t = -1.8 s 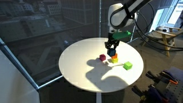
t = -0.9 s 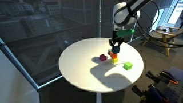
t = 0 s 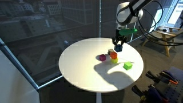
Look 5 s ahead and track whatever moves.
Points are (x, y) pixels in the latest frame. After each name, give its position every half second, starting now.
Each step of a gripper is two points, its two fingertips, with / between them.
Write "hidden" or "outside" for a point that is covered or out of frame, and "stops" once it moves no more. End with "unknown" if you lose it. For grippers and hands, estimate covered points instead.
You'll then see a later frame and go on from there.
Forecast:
dark blue cube: (118, 48) (119, 48) (119, 48) (119, 49) (118, 48) (117, 48) (116, 48) (115, 48) (115, 49) stops
gripper: (121, 47)/(116, 48) (122, 47)/(117, 48) (122, 47)/(117, 48) (122, 47)/(117, 48) (121, 47)/(117, 48) (120, 47)/(115, 48) (119, 47)/(114, 48) (118, 47)/(114, 48) (118, 48)/(113, 49) stops

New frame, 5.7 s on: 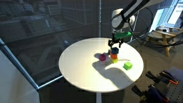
gripper: (119, 48)/(112, 49) (119, 46)/(112, 47) (119, 43)/(111, 45) (120, 43)/(112, 45) (121, 44)/(113, 46) (123, 45)/(114, 47) (123, 46)/(114, 48) (124, 45)/(115, 47) (126, 44)/(117, 46) (130, 44)/(121, 46) (131, 44)/(122, 46)

